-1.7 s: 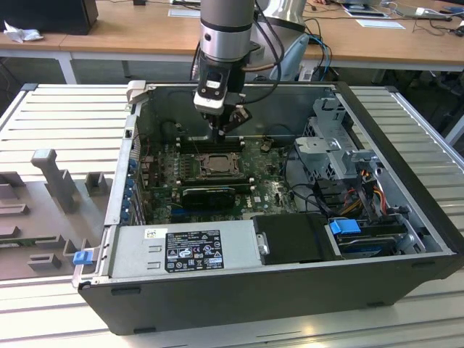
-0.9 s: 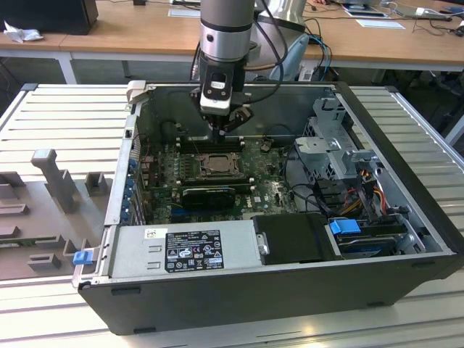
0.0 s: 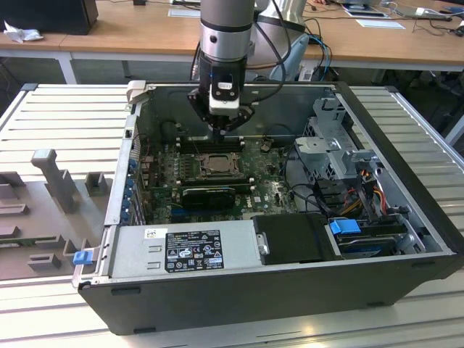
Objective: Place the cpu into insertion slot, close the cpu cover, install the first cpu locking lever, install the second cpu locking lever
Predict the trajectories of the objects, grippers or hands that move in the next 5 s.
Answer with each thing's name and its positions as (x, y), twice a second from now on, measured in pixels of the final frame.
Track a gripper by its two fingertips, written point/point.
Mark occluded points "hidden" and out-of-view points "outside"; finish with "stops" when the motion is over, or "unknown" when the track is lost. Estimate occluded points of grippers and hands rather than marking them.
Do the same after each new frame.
gripper: (218, 143)/(218, 142) (218, 142)/(218, 142) (218, 142)/(218, 142) (218, 141)/(217, 141) (217, 141)/(217, 141) (217, 141)/(217, 141) (217, 139)/(216, 139) (217, 139)/(217, 139) (207, 139)/(207, 139) (191, 139)/(190, 139) (184, 140)/(184, 140)

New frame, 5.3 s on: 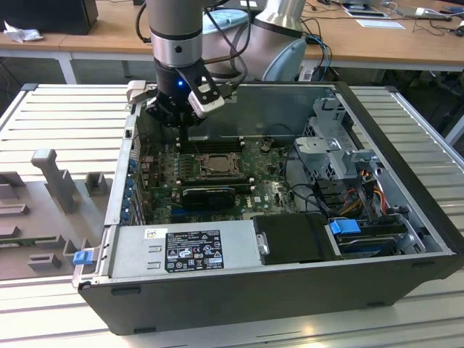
first metal cpu locking lever: (194, 144) (195, 143) (199, 143) (209, 146) (215, 148) (215, 148) (215, 148) (215, 149) stops
gripper: (184, 140)/(184, 140) (184, 137)/(184, 137) (195, 135)/(195, 135) (208, 135)/(207, 135) (210, 135)/(209, 135) (215, 143)/(215, 143) (218, 144)/(218, 144) (219, 145)/(219, 145) (221, 148)/(221, 148) stops

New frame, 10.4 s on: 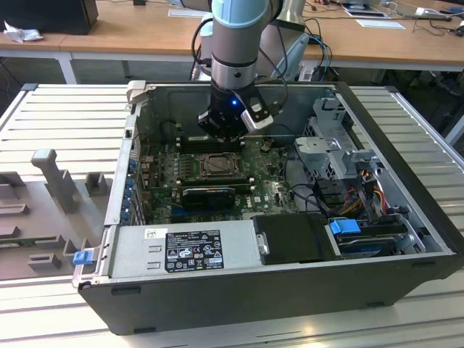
gripper: (226, 149)/(226, 150) (226, 150)/(226, 150) (227, 153)/(226, 153) (227, 148)/(227, 148) (228, 141)/(227, 141) (228, 146)/(227, 146) (229, 157)/(228, 157) (229, 164)/(229, 164) (226, 167)/(225, 167) (216, 169)/(216, 169) (214, 173)/(213, 173)

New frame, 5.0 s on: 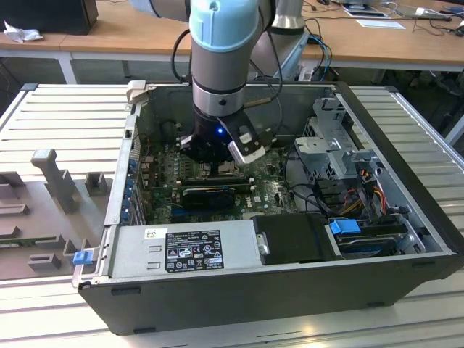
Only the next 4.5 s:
gripper: (214, 173)/(213, 173) (209, 174)/(209, 174) (203, 175)/(203, 175) (201, 177)/(201, 177) (197, 178)/(197, 178) (197, 177)/(197, 177) (197, 177)/(197, 177) (197, 176)/(197, 176) (197, 173)/(197, 173) (197, 169)/(196, 169)

